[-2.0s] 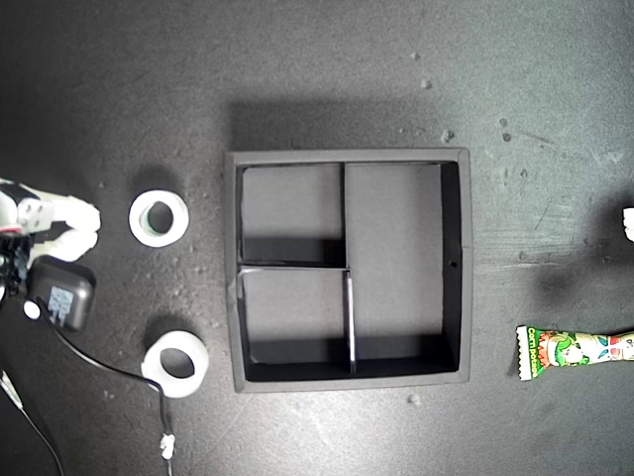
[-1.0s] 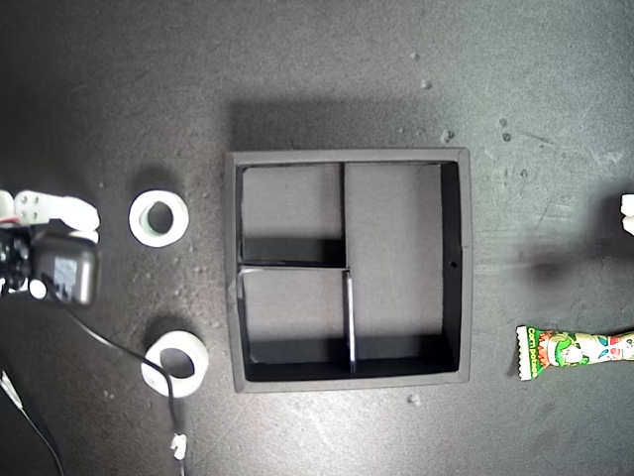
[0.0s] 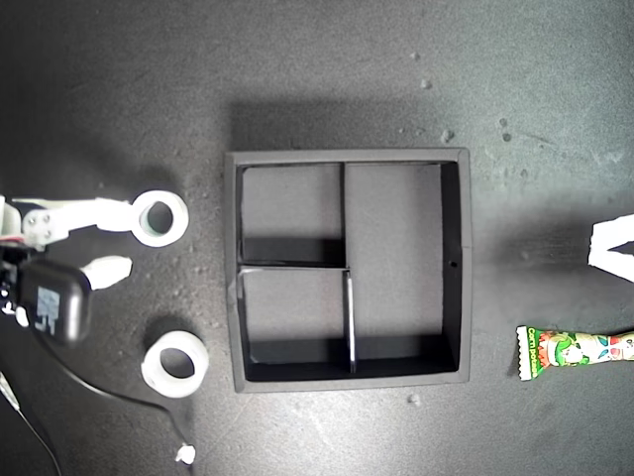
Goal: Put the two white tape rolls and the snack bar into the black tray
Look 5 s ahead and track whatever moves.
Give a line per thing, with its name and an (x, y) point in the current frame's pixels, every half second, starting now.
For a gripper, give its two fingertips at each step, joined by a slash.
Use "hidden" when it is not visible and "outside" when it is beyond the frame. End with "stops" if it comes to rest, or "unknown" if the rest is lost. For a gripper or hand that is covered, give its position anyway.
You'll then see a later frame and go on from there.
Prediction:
small white tape roll: (158, 218) (158, 218) (158, 218) (160, 219) (163, 219) (155, 221) (155, 219) (153, 217) (155, 219) (152, 226) (145, 228)
left gripper: (138, 217)/(130, 264) (154, 223)/(143, 268) (162, 222)/(150, 268) (167, 220)/(158, 261) (172, 221)/(169, 251) (160, 224)/(160, 254) (160, 223)/(159, 255) (157, 222)/(158, 254) (159, 224)/(160, 256) (156, 233)/(157, 263) (149, 234)/(150, 264)
right gripper: (592, 235)/(590, 256) (589, 234)/(590, 263) (588, 235)/(589, 265) (588, 236)/(589, 266) (595, 245)/(597, 279) (621, 273)/(629, 332) (618, 298)/(625, 362) (612, 289)/(616, 366) (594, 298)/(601, 366) (589, 319)/(594, 361) (584, 317)/(591, 354)

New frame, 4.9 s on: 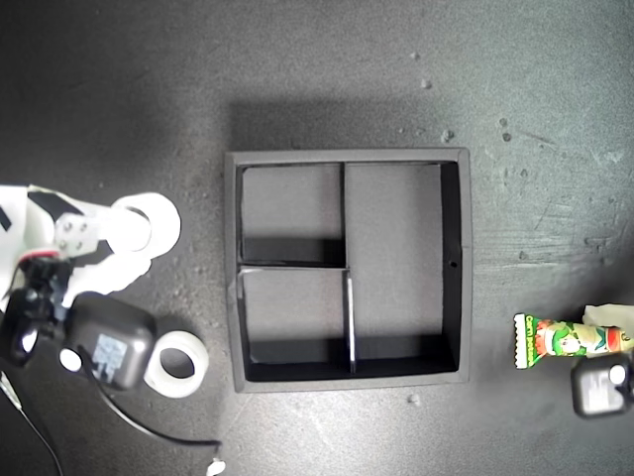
small white tape roll: (144, 227) (153, 232) (191, 257) (248, 307) (275, 325) (281, 328) (284, 331) (292, 326) (295, 342) stops
green wrapped snack bar: (604, 339) (599, 346) (570, 313) (499, 309) (446, 326) (439, 329) (439, 278) (433, 237) (409, 249) stops
left gripper: (148, 233)/(149, 264) (157, 238)/(157, 268) (195, 264)/(193, 295) (254, 314)/(243, 344) (284, 330)/(270, 359) (291, 331)/(276, 361) (294, 334)/(278, 363) (301, 331)/(278, 368) (284, 315)/(252, 365) (238, 311)/(215, 360) (206, 345)/(192, 388)
right gripper: (584, 316)/(589, 355) (582, 322)/(599, 351) (539, 318)/(567, 331) (460, 335)/(492, 334) (407, 356)/(441, 349) (400, 357)/(435, 350) (400, 298)/(435, 297) (379, 250)/(435, 258) (381, 237)/(462, 255) (451, 222)/(539, 253) (536, 304)/(590, 330)

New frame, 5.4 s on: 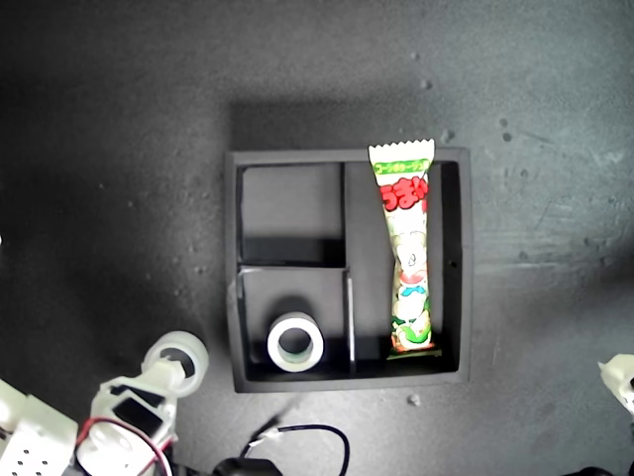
large white tape roll: (175, 364) (179, 348) (183, 333) (235, 282) (284, 238) hidden (280, 206) stops
left gripper: (182, 370)/(175, 409) (188, 355)/(181, 390) (194, 341)/(186, 372) (245, 288)/(237, 319) (292, 225)/(282, 262) (268, 200)/(256, 243) (210, 192)/(199, 232) (148, 196)/(142, 226) (97, 206)/(97, 226) (98, 210)/(98, 228) (99, 215)/(96, 234)
right gripper: (598, 364)/(628, 387) (595, 368)/(623, 390) (592, 372)/(618, 392) (588, 372)/(614, 392) (585, 370)/(611, 391) (583, 370)/(609, 391) outside outside (611, 234)/(612, 250) (616, 219)/(617, 235) (627, 212)/(627, 229)

